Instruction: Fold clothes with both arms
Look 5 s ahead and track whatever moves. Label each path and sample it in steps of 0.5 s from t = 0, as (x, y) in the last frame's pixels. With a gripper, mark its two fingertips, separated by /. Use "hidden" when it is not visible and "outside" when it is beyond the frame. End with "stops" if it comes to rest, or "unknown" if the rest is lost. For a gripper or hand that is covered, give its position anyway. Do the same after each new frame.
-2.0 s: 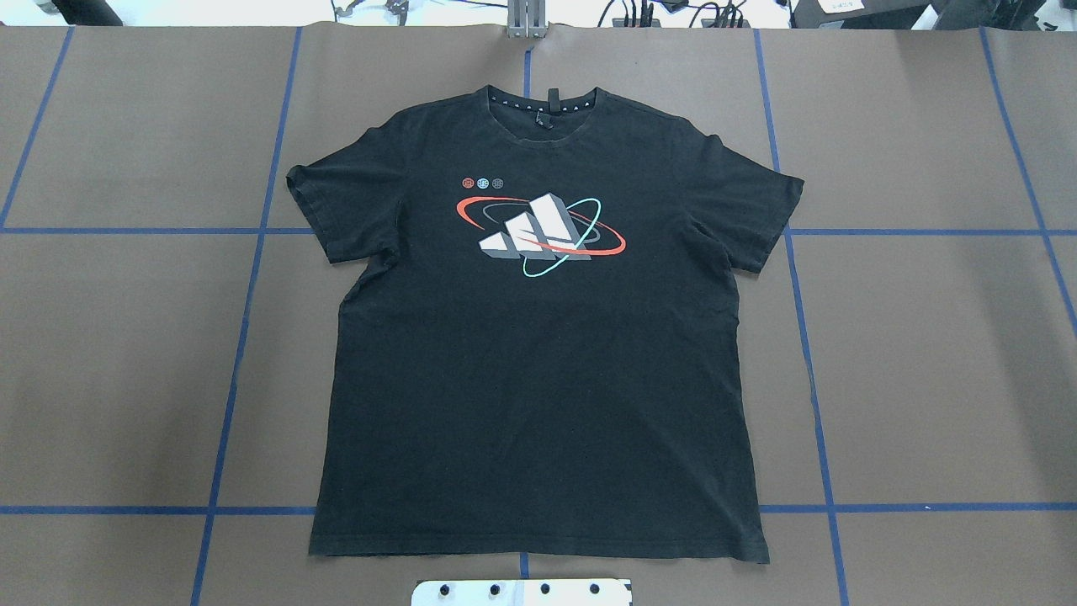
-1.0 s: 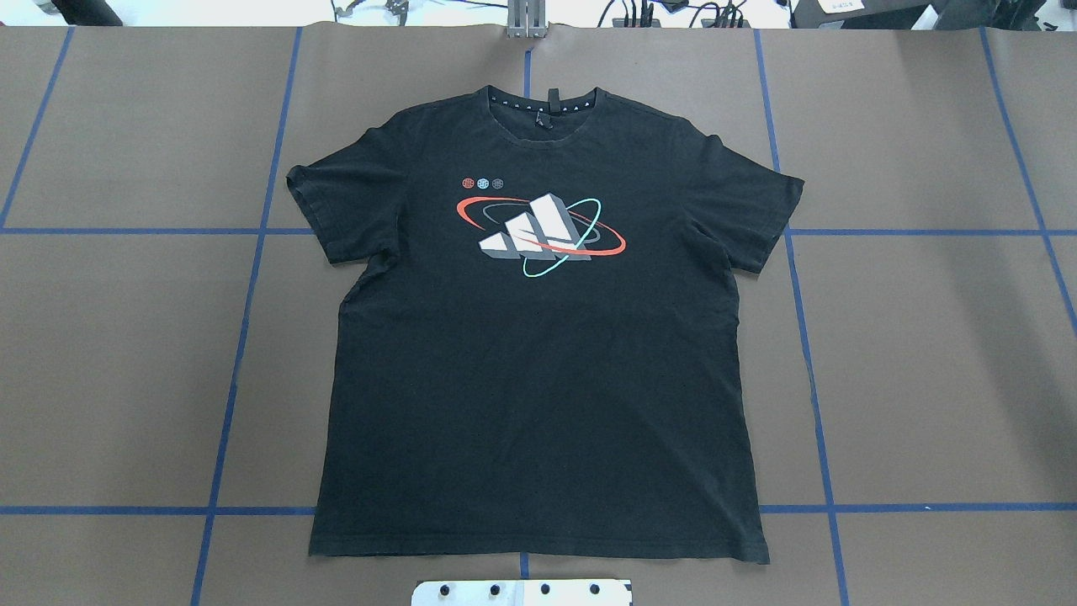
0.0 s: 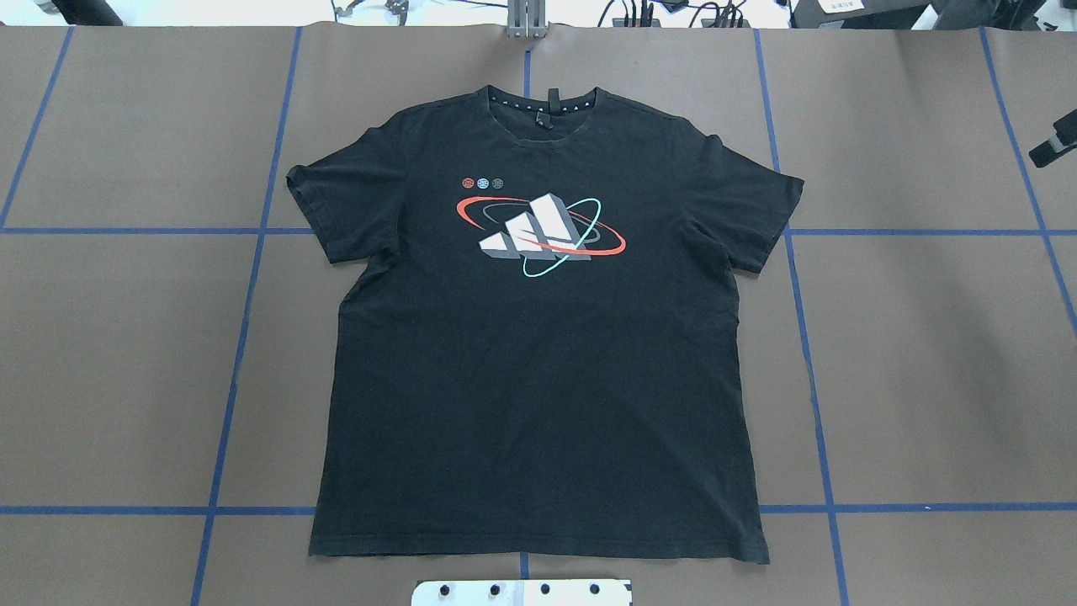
robot's left gripper: outside outside (99, 25)/(159, 55) (196, 65)/(245, 92) (263, 108)/(312, 116) (299, 129)/(349, 131) (296, 128)/(346, 130) (296, 127)/(345, 129) (296, 124)/(345, 127) (293, 121)/(342, 123) (288, 117)/(338, 119)
robot's right gripper: (1036, 162)/outside (1002, 137)/(1056, 135) (969, 110)/(1021, 109) (930, 92)/(980, 92) (865, 106)/(915, 104) (803, 142)/(851, 142) (779, 167)/(824, 164) (780, 184)/(821, 181) (781, 190)/(811, 188) (786, 185)/(786, 185) (735, 159)/(735, 159)

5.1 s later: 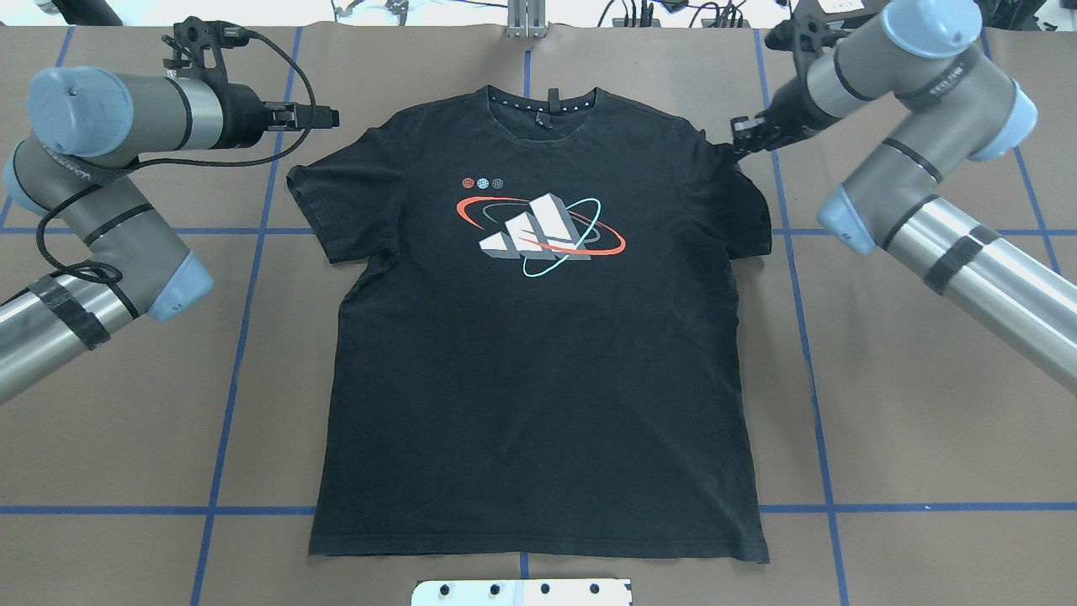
robot's left gripper: (288, 117)/(338, 119) (286, 118)/(336, 120) (286, 119)/(336, 120) (279, 131)/(328, 133) (270, 150)/(317, 151) (279, 162)/(314, 163) (291, 167)/(308, 168) (299, 169)/(302, 169) (317, 163)/(317, 163) (373, 145)/(373, 145) (453, 134)/(454, 133)
robot's right gripper: (725, 157)/(726, 157) (639, 150)/(639, 150) (603, 149)/(604, 149) (582, 141)/(612, 143) (567, 124)/(622, 135) (583, 112)/(638, 125) (599, 105)/(654, 120) (605, 98)/(660, 114) (608, 98)/(663, 114) (616, 104)/(671, 120) (632, 111)/(686, 127)

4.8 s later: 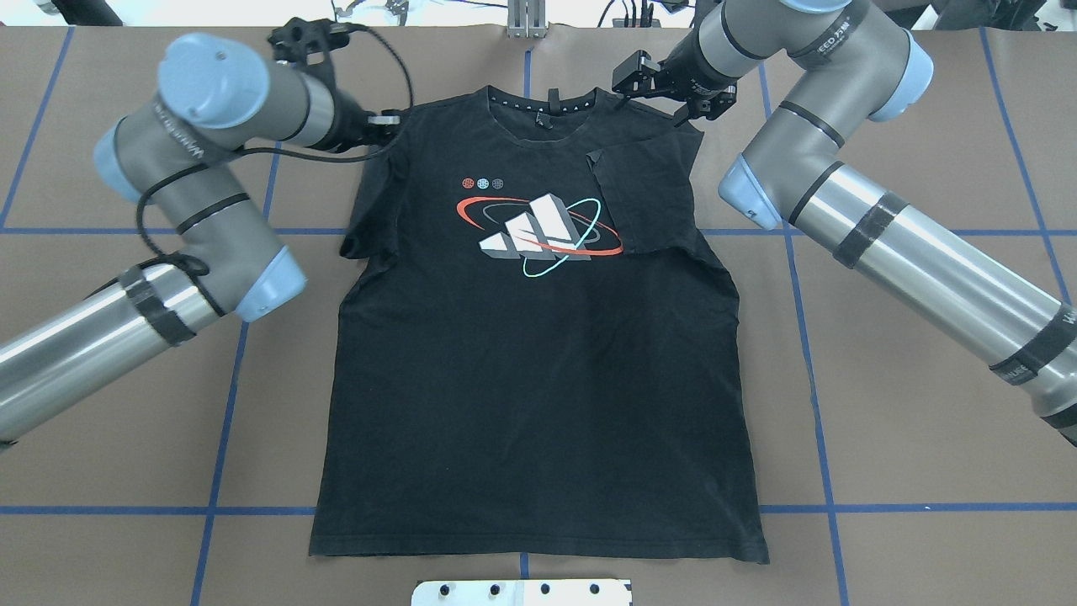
robot's left gripper: (422, 133)/(422, 133) (472, 142)/(472, 142) (489, 148)/(489, 148) (499, 140)/(500, 140) (495, 127)/(495, 127) (487, 121)/(513, 114) (451, 148)/(502, 134) (361, 210)/(412, 196) (286, 262)/(337, 249) stops
robot's right gripper: (623, 108)/(677, 124) (641, 113)/(695, 128) (648, 115)/(702, 130) (651, 116)/(704, 131) (652, 117)/(705, 132) (653, 120)/(706, 135) (676, 152)/(730, 169) (710, 239)/(767, 261) (704, 372)/(765, 390) (700, 481)/(765, 490) (726, 525)/(792, 532)

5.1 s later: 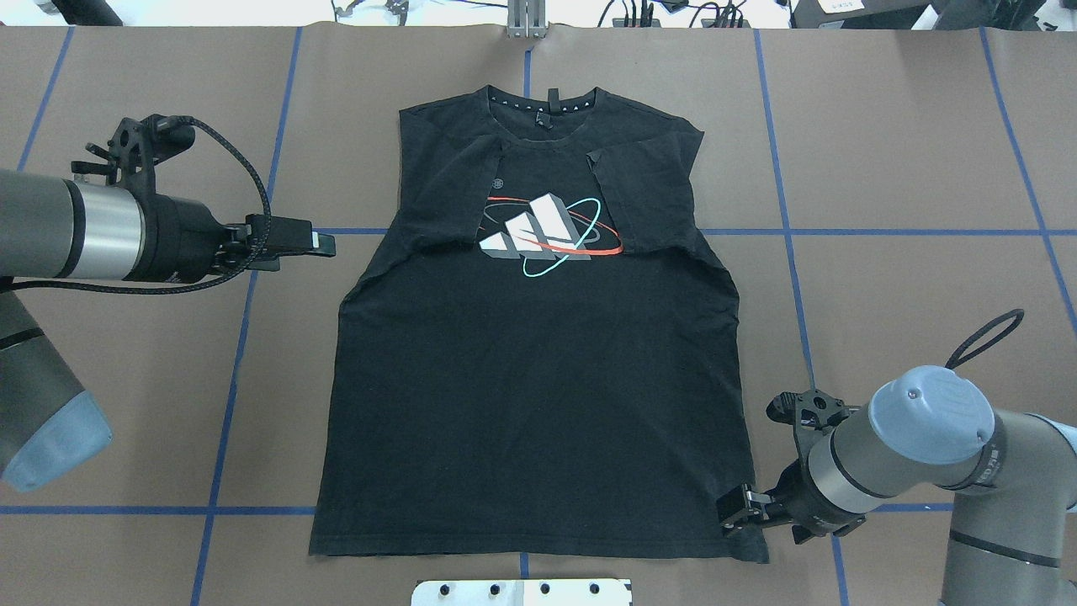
robot's left gripper: (282, 260)/(333, 247) (284, 260)/(335, 247) (282, 260)/(334, 248) (282, 260)/(333, 248) (282, 260)/(333, 248) (282, 260)/(333, 248) (282, 259)/(334, 247) (281, 260)/(332, 247) (254, 288)/(306, 274) (257, 395)/(311, 377) (302, 495)/(356, 470)
robot's right gripper: (726, 530)/(792, 536) (722, 546)/(788, 551) (724, 550)/(773, 553) (730, 552)/(769, 554) (733, 553)/(773, 555) (736, 552)/(770, 555) (741, 554)/(758, 555) (746, 550)/(749, 550) (740, 533)/(742, 534) (732, 521)/(735, 521) (720, 514)/(723, 515)

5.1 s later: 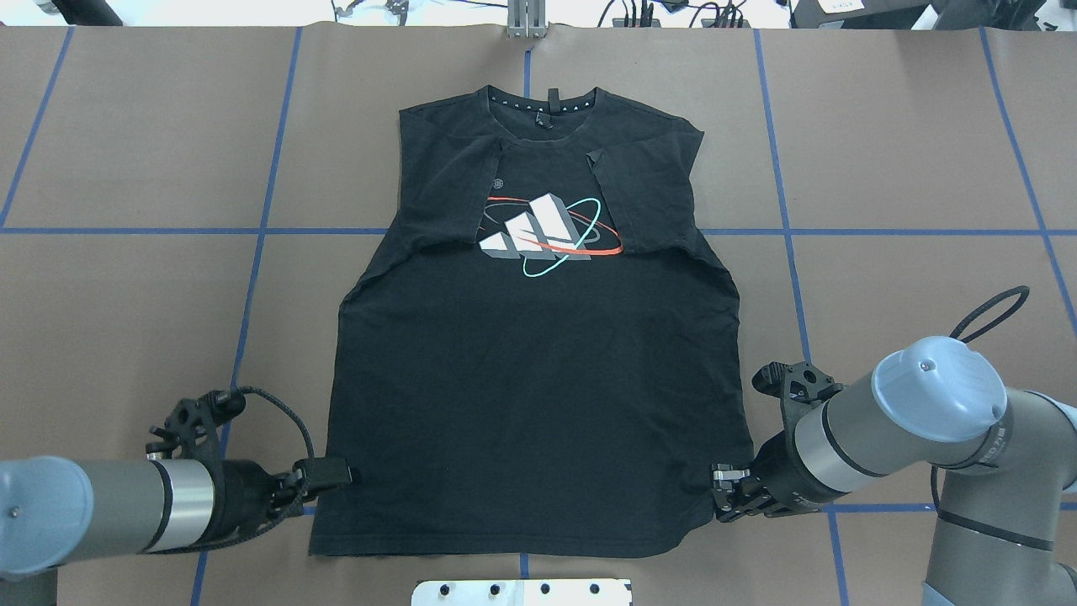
robot's left gripper: (304, 501)/(358, 476) (308, 529)/(362, 504) (304, 532)/(359, 508) (303, 536)/(359, 511) (305, 538)/(360, 513) (307, 546)/(361, 523) (313, 547)/(361, 527) (322, 546)/(356, 532) (318, 547)/(353, 533) (319, 548)/(353, 534) (326, 549)/(356, 537)
robot's right gripper: (720, 513)/(723, 514) (720, 507)/(723, 508) (720, 505)/(723, 506) (722, 501)/(725, 501) (726, 495)/(729, 495) (728, 491)/(731, 492) stops

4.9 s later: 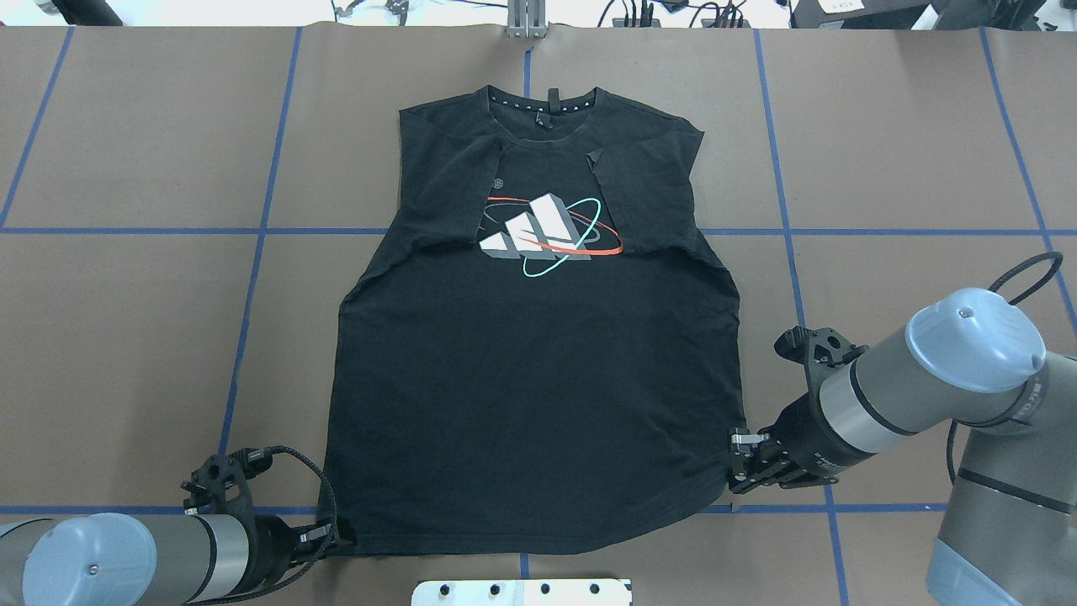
black printed T-shirt: (537, 335) (537, 335) (537, 335) (541, 382) (542, 446) (538, 464) (532, 439) (529, 413) (527, 391) (526, 378) (524, 365)
robot's left gripper: (324, 549)/(356, 537) (346, 544)/(348, 544) (350, 548)/(352, 547) (325, 581)/(327, 580) outside outside outside (279, 461)/(281, 460) (304, 350)/(306, 349) (316, 267)/(318, 265) (316, 253)/(318, 252)
robot's right gripper: (732, 484)/(735, 485) (733, 483)/(736, 484) (738, 482)/(741, 483) (792, 528)/(795, 529) outside outside (822, 540)/(825, 541) (807, 406)/(810, 408) (747, 313)/(749, 315) (719, 260)/(721, 261) (713, 236)/(714, 238)

